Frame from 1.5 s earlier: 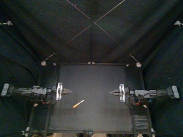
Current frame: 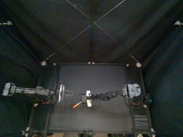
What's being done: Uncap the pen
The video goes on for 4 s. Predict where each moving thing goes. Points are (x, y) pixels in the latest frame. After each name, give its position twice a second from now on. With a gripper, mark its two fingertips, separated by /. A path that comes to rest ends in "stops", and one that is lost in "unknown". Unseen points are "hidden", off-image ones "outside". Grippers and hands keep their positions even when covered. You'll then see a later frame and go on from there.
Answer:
white pen with orange cap: (78, 104) (78, 104) (79, 104) (81, 99) (82, 94) (82, 93) stops
robot's left gripper: (73, 92)/(72, 97) (73, 92)/(72, 97) (73, 92)/(72, 97) (74, 89)/(73, 96) (76, 89)/(75, 96) (77, 90)/(77, 96) (78, 89)/(78, 96) (78, 91)/(78, 93) (77, 91)/(77, 93)
robot's right gripper: (84, 106)/(83, 99) (84, 107)/(83, 100) (85, 105)/(85, 103) (87, 101)/(87, 99) (88, 96)/(88, 94) (88, 95)/(88, 93) (87, 95)/(87, 94) (88, 96)/(88, 94) (91, 95)/(91, 93)

